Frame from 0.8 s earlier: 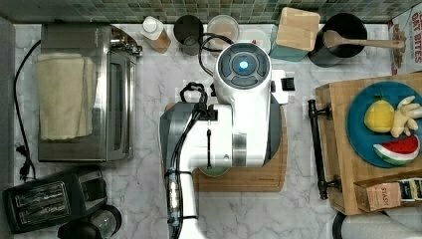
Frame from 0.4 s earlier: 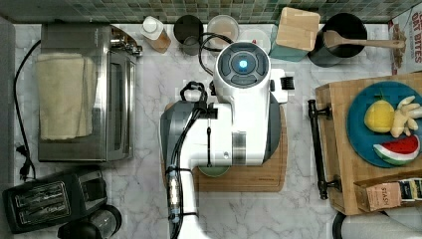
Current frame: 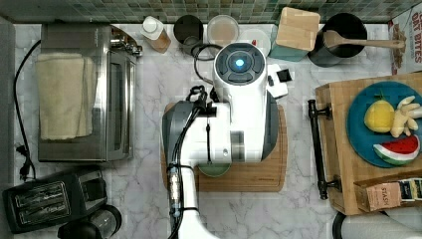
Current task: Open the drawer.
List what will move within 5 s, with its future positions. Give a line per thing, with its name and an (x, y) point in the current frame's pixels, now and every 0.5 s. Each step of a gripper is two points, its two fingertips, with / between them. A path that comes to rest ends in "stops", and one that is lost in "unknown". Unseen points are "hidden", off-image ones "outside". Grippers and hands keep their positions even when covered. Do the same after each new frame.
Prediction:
wooden drawer with black handle: (357, 147) (357, 147) (357, 147) (357, 147) (357, 147) (357, 147) (357, 147) (355, 147) (345, 148) (335, 149) (325, 151)
gripper: (258, 118)/(227, 105) (274, 126)/(241, 127) (306, 130)/(274, 132) (329, 139)/(297, 140) (327, 133)/(296, 138) (324, 135)/(296, 141) (323, 142)/(295, 146) (321, 154)/(295, 155) (322, 155)/(296, 152) (314, 155)/(288, 153) (281, 157)/(254, 156)

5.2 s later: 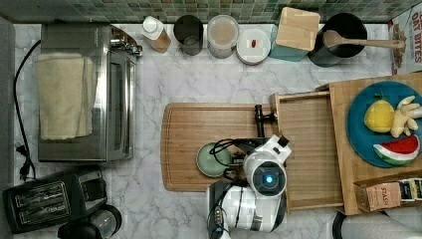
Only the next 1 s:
wooden drawer with black handle: (314, 152) (302, 153) (299, 154)
small green bowl: (214, 159) (201, 160) (198, 160)
gripper: (269, 155)/(242, 156) (255, 155)/(228, 155) (252, 156)/(226, 152)

